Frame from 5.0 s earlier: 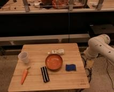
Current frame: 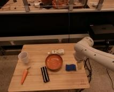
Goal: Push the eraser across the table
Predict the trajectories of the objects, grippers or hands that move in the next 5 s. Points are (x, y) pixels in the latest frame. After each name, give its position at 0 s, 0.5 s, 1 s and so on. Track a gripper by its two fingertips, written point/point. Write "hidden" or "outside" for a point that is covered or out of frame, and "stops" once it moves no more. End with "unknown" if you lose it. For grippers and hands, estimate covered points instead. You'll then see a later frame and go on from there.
robot's right gripper: (79, 67)/(74, 55) (77, 67)/(71, 55) (75, 68)/(69, 55) (74, 68)/(68, 56) (72, 68)/(66, 56) (71, 69)/(64, 57) (69, 69)/(62, 57) (68, 70)/(61, 58) (66, 70)/(59, 59) (65, 71)/(57, 60) (63, 72)/(56, 60)

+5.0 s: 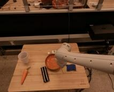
robot's right gripper: (63, 72)/(56, 60) (62, 72)/(54, 61) (60, 72)/(53, 61) (60, 72)/(52, 62) (59, 72)/(51, 62) (58, 72)/(51, 62) (57, 72)/(50, 62) (57, 72)/(49, 62) (56, 72)/(49, 62) (55, 71)/(48, 61) (55, 71)/(48, 61)

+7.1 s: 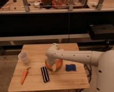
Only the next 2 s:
robot's right gripper: (53, 70)/(45, 60) (52, 69)/(45, 61) (49, 70)/(47, 67) (49, 71)/(48, 70) (51, 72)/(50, 71)

